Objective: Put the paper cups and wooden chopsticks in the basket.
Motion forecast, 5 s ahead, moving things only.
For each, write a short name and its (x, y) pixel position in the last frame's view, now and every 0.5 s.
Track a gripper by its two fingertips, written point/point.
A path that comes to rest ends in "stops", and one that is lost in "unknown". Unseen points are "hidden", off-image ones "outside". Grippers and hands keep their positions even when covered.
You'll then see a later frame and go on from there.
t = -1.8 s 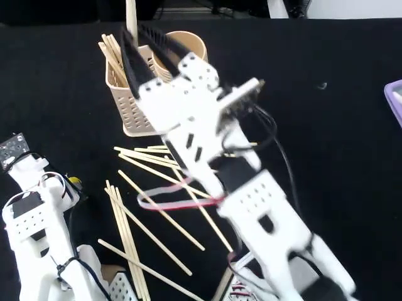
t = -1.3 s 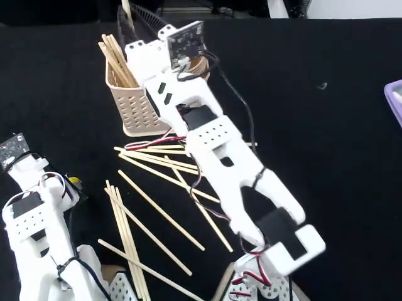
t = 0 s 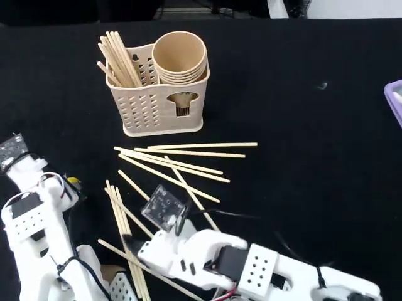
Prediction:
wooden chopstick: (153, 272) (153, 272) (156, 268) (166, 261) (164, 246) (157, 239) (151, 242) (149, 241) (148, 182) (134, 81) (128, 33)
wooden chopstick: (133, 245) (133, 245) (133, 245) (138, 240) (143, 236) (144, 236) (145, 240) (148, 239) (148, 182) (135, 82) (130, 35)
wooden chopstick: (128, 243) (128, 243) (128, 243) (131, 243) (131, 243) (131, 243) (135, 247) (140, 249) (143, 245) stops
wooden chopstick: (148, 231) (148, 231) (153, 227) (158, 223) stops
left gripper: (70, 203)/(79, 198) (59, 204)/(68, 199) (51, 206)/(60, 201) stops
right gripper: (123, 236)/(148, 213) (136, 262)/(151, 233) (142, 260)/(153, 237) (149, 251)/(155, 240) (150, 238)/(156, 230) (144, 238)/(153, 226) (142, 242)/(149, 232) (142, 239)/(147, 232) (138, 180)/(145, 175) (124, 71)/(135, 67) (115, 12)/(126, 9)

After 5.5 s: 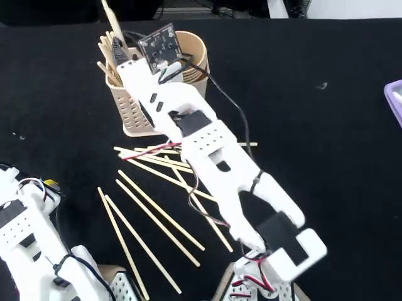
wooden chopstick: (125, 49) (130, 71) stops
wooden chopstick: (127, 52) (133, 71) stops
wooden chopstick: (123, 243) (123, 243) (123, 243) (123, 243) (130, 240) (147, 225) (146, 153) (122, 25) (122, 44) (124, 78) (124, 78)
wooden chopstick: (143, 245) (143, 245) (143, 245) (143, 245) (147, 244) (155, 232) (152, 158) (124, 27) (124, 46) (127, 75) (127, 75)
right gripper: (114, 37)/(122, 32) (121, 125)/(144, 108) (126, 233)/(149, 209) (127, 247)/(147, 225) (130, 244)/(146, 230) (142, 223)/(148, 217) (135, 143)/(144, 137) (112, 10)/(126, 7) (112, 32)/(122, 26) (153, 123)/(176, 107) (150, 217)/(166, 199)

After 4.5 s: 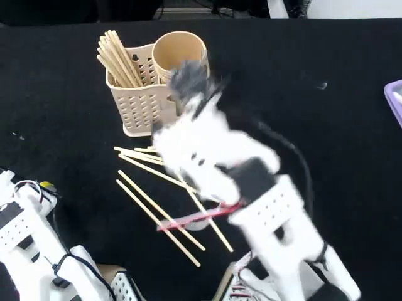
wooden chopstick: (158, 223) (158, 223) (159, 222) (162, 228) (149, 252) (154, 235) (154, 233) (154, 235) (152, 202) (143, 122) (131, 28)
wooden chopstick: (161, 210) (161, 210) (162, 211) (163, 219) (162, 230) (163, 230) (163, 230) (159, 232) (156, 200) (147, 122) (133, 29)
right gripper: (153, 123)/(176, 107) (150, 217)/(166, 199) (153, 224)/(164, 211) (152, 199)/(159, 193) (140, 146)/(150, 139) (146, 224)/(161, 207) (149, 236)/(164, 217) (151, 239)/(160, 227) (147, 203)/(155, 196) (134, 113)/(143, 108) (117, 4)/(128, 0)

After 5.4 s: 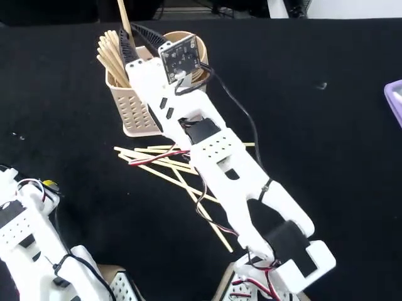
wooden chopstick: (132, 43) (129, 73) stops
wooden chopstick: (134, 45) (134, 71) stops
wooden chopstick: (199, 204) (199, 204) (199, 204) (200, 207) (201, 210) (199, 213) (183, 216) (178, 214) (172, 203) (155, 136) (133, 45)
wooden chopstick: (175, 167) (175, 167) (175, 167) (175, 176) (174, 186) (172, 196) (167, 212) (167, 213) (165, 202) (150, 132) (130, 37)
wooden chopstick: (169, 178) (169, 178) (169, 178) (171, 186) (173, 194) (171, 203) (158, 218) stops
right gripper: (121, 28)/(131, 24) (159, 100)/(181, 88) (192, 203)/(214, 184) (194, 208)/(212, 190) (197, 212)/(210, 196) (196, 217)/(205, 203) (178, 225)/(187, 212) (164, 217)/(173, 205) (163, 202)/(169, 195) (149, 132)/(158, 127) (116, 22)/(130, 21)

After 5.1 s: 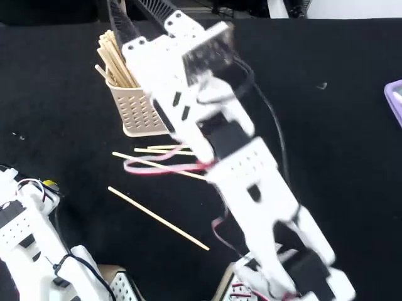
wooden chopstick: (129, 26) (132, 63) (148, 77) (123, 83) stops
wooden chopstick: (126, 18) (117, 43) (136, 66) stops
wooden chopstick: (166, 167) (166, 167) (166, 167) (166, 167) (166, 167) (166, 170) (165, 172) (165, 172) (167, 173) (172, 178) (162, 181)
wooden chopstick: (190, 153) (190, 153) (190, 153) (190, 153) (190, 153) (187, 160) (184, 166) (184, 166) (183, 169) (180, 183) (178, 194)
wooden chopstick: (202, 145) (202, 145) (202, 145) (202, 145) (202, 145) (196, 156) (191, 164) (191, 165) (189, 168) (186, 182) (183, 189)
right gripper: (109, 0)/(124, 0) (116, 55)/(125, 50) (143, 82)/(162, 69) (246, 149)/(273, 143) (241, 153)/(264, 149) (227, 170)/(247, 162) (213, 185)/(231, 173) (202, 187)/(219, 172) (194, 189)/(209, 174) (198, 195)/(205, 188) (196, 203)/(204, 195)

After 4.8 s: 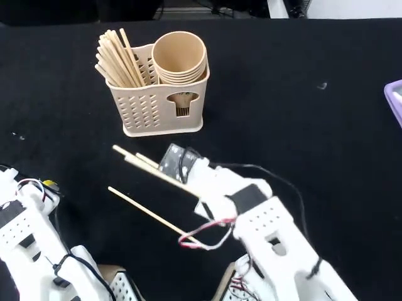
wooden chopstick: (165, 176) (158, 190) (171, 198) (170, 199) (170, 200) (167, 190) (158, 167) (149, 144) (142, 122) (135, 101) (129, 81)
wooden chopstick: (179, 185) (177, 207) (183, 209) (183, 209) (183, 209) (182, 211) (181, 215) (180, 220) stops
wooden chopstick: (186, 183) (178, 198) (195, 201) (195, 201) (196, 202) (192, 194) (176, 171) (160, 147) (149, 124) (141, 102) (134, 79)
right gripper: (198, 197)/(205, 190) (194, 211)/(202, 203) (195, 210)/(212, 194) (174, 205)/(190, 189) (162, 200)/(175, 187) (158, 190)/(167, 179) (150, 167)/(159, 158) (143, 144)/(150, 137) (140, 137)/(150, 128) (141, 140)/(154, 128) (142, 143)/(159, 128)

